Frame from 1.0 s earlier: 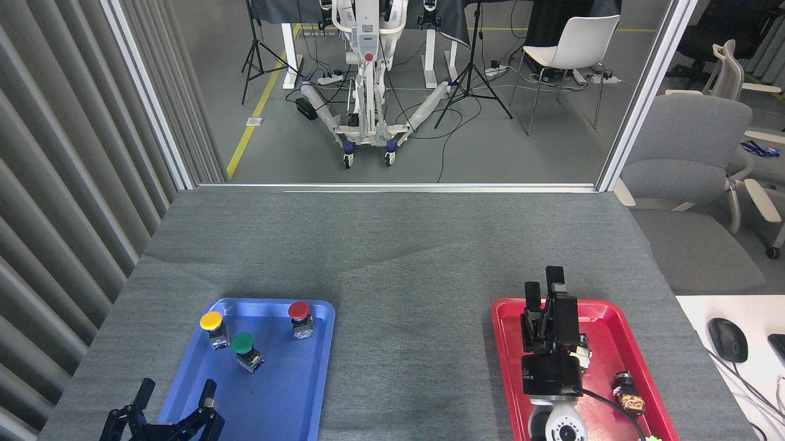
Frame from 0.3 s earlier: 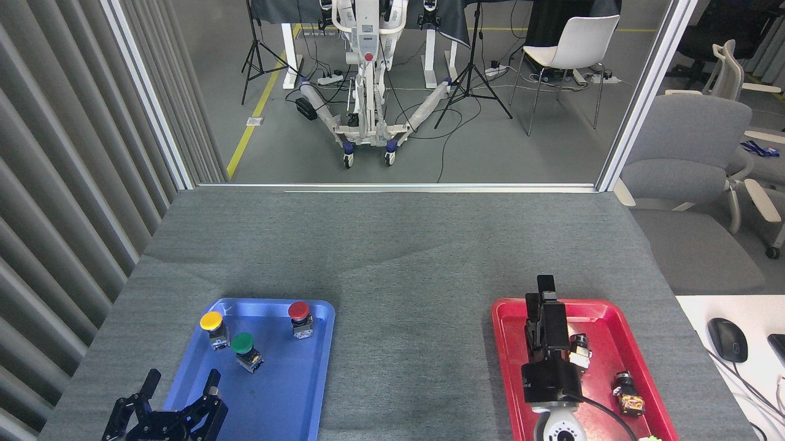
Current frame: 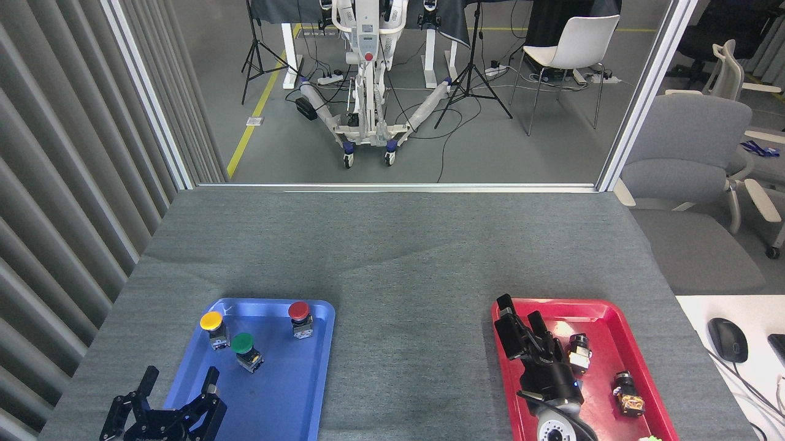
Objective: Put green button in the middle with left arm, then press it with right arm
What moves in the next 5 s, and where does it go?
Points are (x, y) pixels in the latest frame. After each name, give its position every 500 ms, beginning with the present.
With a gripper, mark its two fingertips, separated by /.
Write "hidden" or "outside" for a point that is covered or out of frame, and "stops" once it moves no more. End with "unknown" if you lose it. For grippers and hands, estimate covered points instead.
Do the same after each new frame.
green push button: (247, 352) (247, 352) (247, 352) (247, 352) (247, 352) (247, 352) (247, 352) (247, 352) (244, 354) (354, 355) (415, 356)
robot's left gripper: (154, 363)/(210, 363) (150, 360)/(207, 362) (150, 387)/(205, 390) (164, 374)/(217, 378) (179, 364)/(231, 371) (200, 366)/(247, 370) (220, 363)/(263, 365) (236, 343)/(266, 345) (249, 344)/(249, 344) (347, 339)/(347, 339) (433, 344)/(433, 344)
robot's right gripper: (533, 313)/(504, 299) (548, 310)/(502, 307) (551, 312)/(504, 312) (557, 319)/(508, 319) (565, 344)/(514, 345) (570, 354)/(518, 354) (573, 351)/(521, 351) (573, 351)/(520, 352) (575, 355)/(523, 356) (575, 354)/(523, 355) (565, 356)/(513, 357)

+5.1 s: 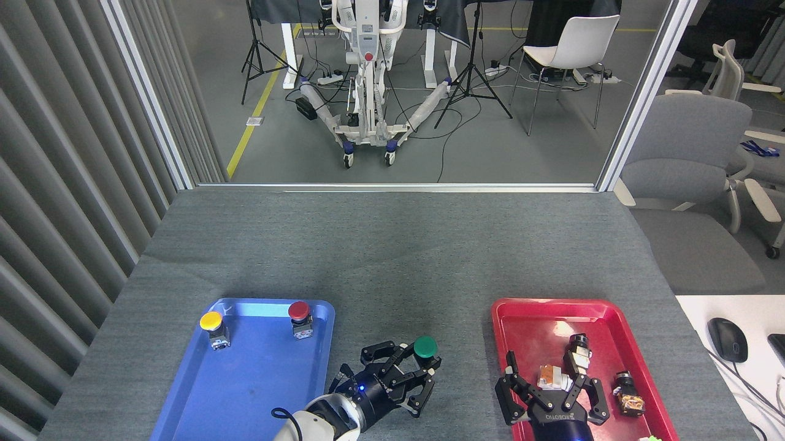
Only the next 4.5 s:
green push button: (424, 356) (421, 369) (425, 372) stops
robot's left gripper: (431, 345)/(431, 345) (407, 347)/(442, 378) (368, 357)/(406, 388) (223, 366)/(274, 375) (194, 361)/(248, 366) (188, 360)/(242, 366) (180, 357)/(233, 361) (159, 366)/(213, 375) (165, 367)/(219, 374) (169, 357)/(221, 360)
robot's right gripper: (566, 355)/(513, 355) (566, 356)/(513, 354) (528, 354)/(491, 356) (439, 338)/(429, 341) (418, 347)/(410, 349) (426, 361)/(416, 364) (441, 342)/(418, 346) (502, 346)/(447, 347) (568, 366)/(511, 362) (568, 373)/(511, 370)

